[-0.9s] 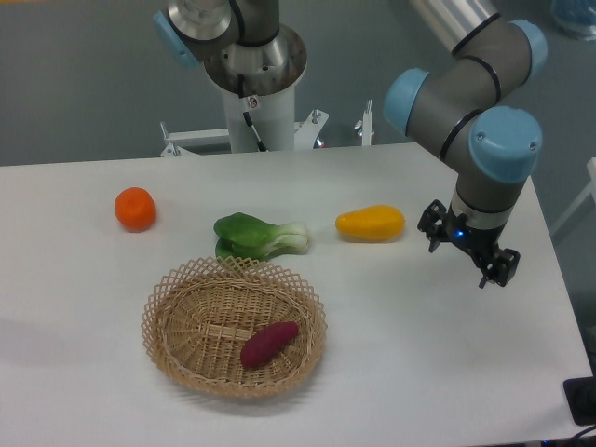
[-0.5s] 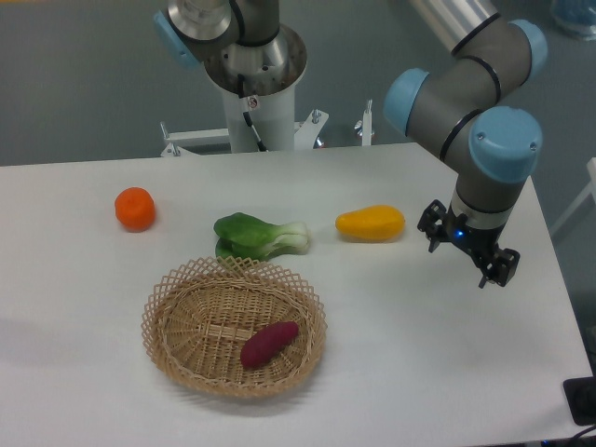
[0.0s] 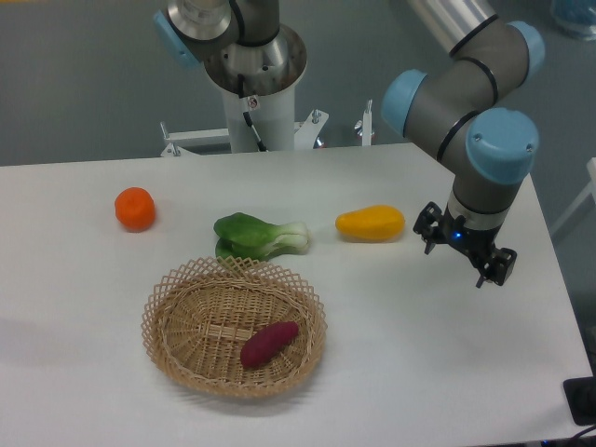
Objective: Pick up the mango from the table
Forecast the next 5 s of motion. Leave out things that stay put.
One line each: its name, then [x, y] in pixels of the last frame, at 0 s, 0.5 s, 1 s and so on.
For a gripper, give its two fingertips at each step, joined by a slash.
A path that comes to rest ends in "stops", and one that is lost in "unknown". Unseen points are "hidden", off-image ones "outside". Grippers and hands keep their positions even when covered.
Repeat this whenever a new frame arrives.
yellow mango: [371, 223] [371, 223] [371, 223] [371, 223] [371, 223] [371, 223] [372, 223] [379, 220] [388, 222] [401, 241] [414, 265]
gripper: [479, 282]/[432, 251] [442, 273]/[398, 244] [397, 249]/[369, 211] [381, 232]/[359, 193] [376, 236]/[355, 199] [373, 238]/[353, 202] [370, 237]/[354, 207] [377, 236]/[365, 217] [388, 226]/[373, 206] [404, 255]/[384, 236] [422, 275]/[400, 258]

